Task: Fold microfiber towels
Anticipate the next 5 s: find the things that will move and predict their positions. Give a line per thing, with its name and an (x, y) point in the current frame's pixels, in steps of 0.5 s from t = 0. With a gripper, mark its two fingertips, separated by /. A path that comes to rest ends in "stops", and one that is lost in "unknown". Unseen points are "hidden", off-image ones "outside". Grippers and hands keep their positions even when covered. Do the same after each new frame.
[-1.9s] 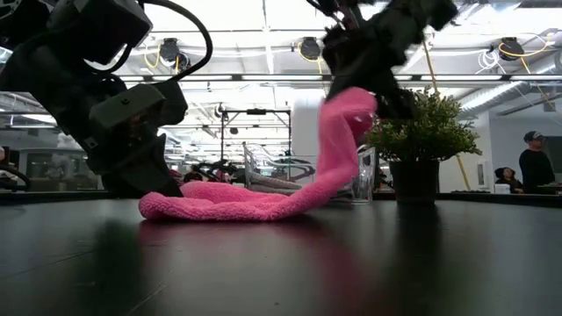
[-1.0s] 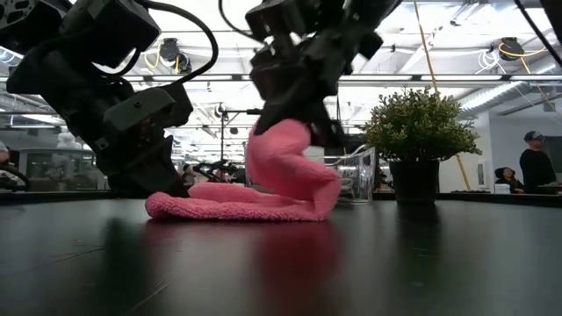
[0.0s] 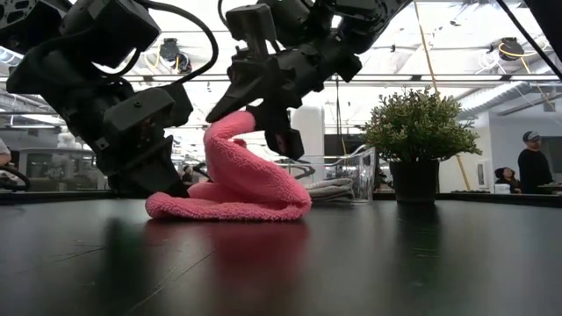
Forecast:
pink microfiber towel: (234, 183) (210, 186) (186, 190) (184, 190) (184, 194) (183, 195) (177, 196) (173, 197) stops
left gripper: (191, 200)/(184, 202) (173, 185)/(167, 187) (155, 170)/(149, 173) (148, 175)/(142, 176) (200, 90)/(195, 93) (171, 178)/(165, 181) (129, 179)/(122, 181) (148, 185)/(142, 187) (168, 191)/(162, 193) (176, 193)/(169, 196) (176, 193)/(170, 196)
right gripper: (206, 121)/(227, 133) (217, 132)/(233, 148) (227, 142)/(240, 163) (224, 181)/(230, 184) (233, 191)/(239, 195) (233, 191)/(239, 194) (235, 186)/(240, 190) (230, 173)/(236, 177) (226, 161)/(232, 164) (225, 177)/(231, 181) (242, 189)/(248, 193)

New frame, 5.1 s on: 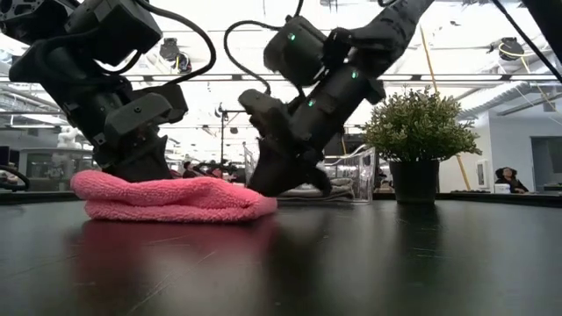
pink microfiber towel: (172, 199) (169, 199) (161, 200) (154, 200) (149, 200) (149, 200) (169, 200) (175, 200) (179, 199) stops
left gripper: (177, 193)/(170, 196) (176, 193)/(169, 196) (177, 153)/(172, 156) (178, 112)/(174, 115) (168, 115)/(163, 119) (140, 184)/(134, 188) (142, 191)/(136, 195) stops
right gripper: (247, 190)/(252, 195) (176, 112)/(179, 118) (172, 141)/(176, 146) (168, 170)/(172, 175) (164, 187)/(170, 192) (162, 186)/(168, 191) (188, 183)/(193, 189) (179, 153)/(182, 160) (167, 152)/(170, 159) (164, 181)/(168, 186) (186, 186)/(190, 191)

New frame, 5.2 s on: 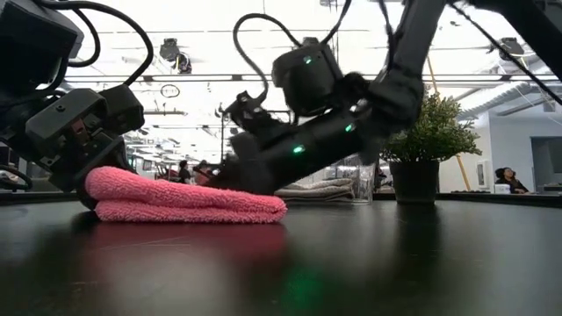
pink microfiber towel: (183, 200) (180, 200) (176, 200) (171, 200) (171, 200) (169, 201) (178, 202) stops
left gripper: (146, 192)/(140, 196) (145, 192)/(139, 196) (158, 162)/(152, 167) (170, 132)/(166, 138) (166, 124)/(162, 132) (177, 171)/(172, 179) (177, 185)/(172, 191) (170, 194)/(165, 199) (167, 197)/(162, 202) stops
right gripper: (198, 187)/(203, 192) (206, 141)/(210, 147) (195, 167)/(200, 172) (184, 193)/(190, 198) (181, 193)/(187, 198) (180, 192)/(185, 197) (194, 192)/(199, 197) (220, 96)/(222, 103) (199, 192)/(205, 197) (239, 126)/(242, 132) (269, 112)/(277, 128)

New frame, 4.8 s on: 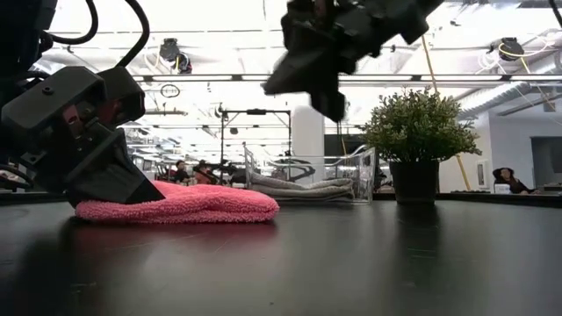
pink microfiber towel: (177, 203) (177, 203) (177, 203) (203, 203) (223, 203) (226, 203) (237, 204) (238, 203) (232, 202) (225, 202) (222, 202)
left gripper: (166, 197)/(161, 202) (166, 197)/(161, 202) (166, 197)/(161, 202) (189, 197)/(184, 202) (208, 197)/(203, 202) (211, 197)/(206, 202) (228, 195)/(223, 199) (249, 185)/(244, 190) (234, 168)/(228, 175) (194, 185)/(187, 187) (205, 144)/(191, 157)
right gripper: (263, 87)/(265, 94) (279, 150)/(295, 180) (274, 160)/(288, 193) (305, 163)/(321, 191) (322, 170)/(340, 194) (290, 189)/(311, 212) (282, 190)/(297, 204) (283, 191)/(298, 201) (283, 191)/(290, 198) stops

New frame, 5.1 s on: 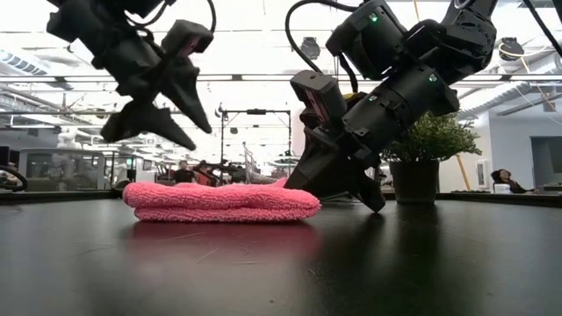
pink microfiber towel: (221, 202) (221, 201) (227, 201) (220, 199) (233, 163) (267, 121) (299, 95) (308, 126) (294, 141) (290, 146) (295, 155)
left gripper: (210, 133)/(194, 149) (178, 176)/(165, 183) (201, 192)/(180, 200) (197, 191)/(187, 199) (218, 150)/(210, 156) (256, 104)/(249, 109) (290, 78)/(284, 82) (291, 120)/(286, 124) (281, 130)/(276, 132) (274, 137)/(270, 139) (277, 136)/(270, 138)
right gripper: (283, 188)/(289, 195) (281, 188)/(287, 195) (278, 189)/(284, 196) (278, 188)/(284, 194) (272, 132)/(277, 138) (290, 98)/(295, 102) (312, 82)/(316, 84) (321, 105)/(325, 109) (313, 127)/(317, 130) (313, 133)/(317, 135) (314, 135)/(318, 137)

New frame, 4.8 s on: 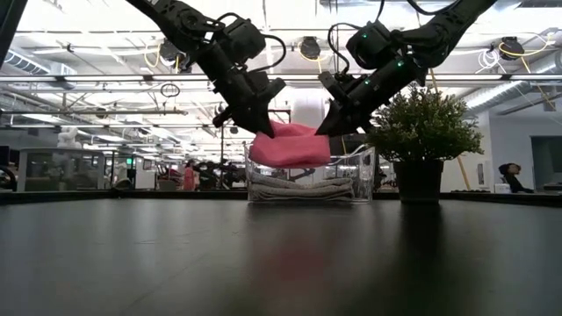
pink microfiber towel: (290, 147) (303, 167) (308, 170) (309, 171) (310, 171) (290, 155) (257, 169) (243, 177) stops
clear plastic bin: (310, 176) (310, 176) (310, 176) (310, 176) (310, 176) (285, 157) (258, 167) (248, 175) stops
stack of grey towels: (301, 189) (301, 189) (301, 189) (301, 189) (301, 189) (282, 174) (250, 183) (237, 190) stops
potted plant: (422, 142) (422, 142) (435, 142) stops
left gripper: (275, 137)/(270, 139) (279, 134)/(269, 138) (279, 134)/(269, 139) (279, 134)/(269, 139) (261, 145)/(256, 145) (228, 155)/(225, 155) (226, 145)/(222, 145) (205, 127)/(202, 127) (152, 141)/(148, 141) (135, 150)/(131, 150) (138, 147)/(133, 147)
right gripper: (314, 134)/(319, 137) (313, 135)/(318, 138) (326, 152)/(337, 156) (319, 111)/(327, 119) (297, 71)/(303, 82) (278, 35)/(283, 49) (276, 30)/(280, 44) (284, 43)/(288, 55) (323, 79)/(327, 88) (421, 91)/(424, 97) (492, 75)/(497, 81)

